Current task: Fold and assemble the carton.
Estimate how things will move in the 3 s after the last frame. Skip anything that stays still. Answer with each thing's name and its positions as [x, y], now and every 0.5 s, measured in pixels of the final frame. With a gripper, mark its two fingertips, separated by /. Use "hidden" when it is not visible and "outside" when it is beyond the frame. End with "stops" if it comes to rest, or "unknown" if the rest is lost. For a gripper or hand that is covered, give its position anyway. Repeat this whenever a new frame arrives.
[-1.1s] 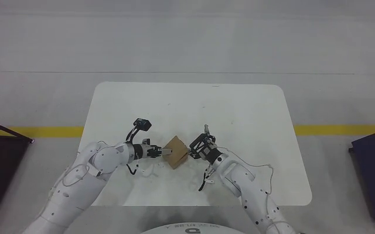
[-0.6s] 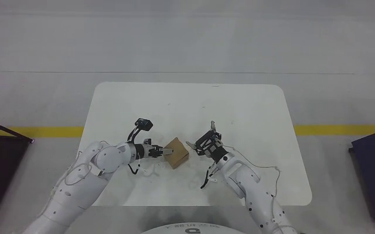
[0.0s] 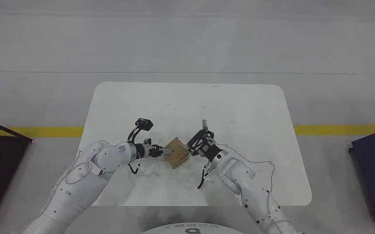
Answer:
small brown cardboard carton: [176, 153] [176, 152] [176, 152] [170, 152] [161, 155] [153, 154] [152, 154]
left gripper: [173, 151]/[172, 154] [173, 149]/[171, 153] [172, 148]/[170, 152] [167, 139]/[155, 138] [158, 132]/[133, 125] [128, 120]/[96, 118] [93, 109]/[50, 114]
right gripper: [179, 143]/[204, 120] [180, 142]/[205, 121] [182, 142]/[206, 121] [186, 143]/[211, 124] [184, 145]/[211, 127] [173, 146]/[200, 127] [211, 122]/[250, 111]

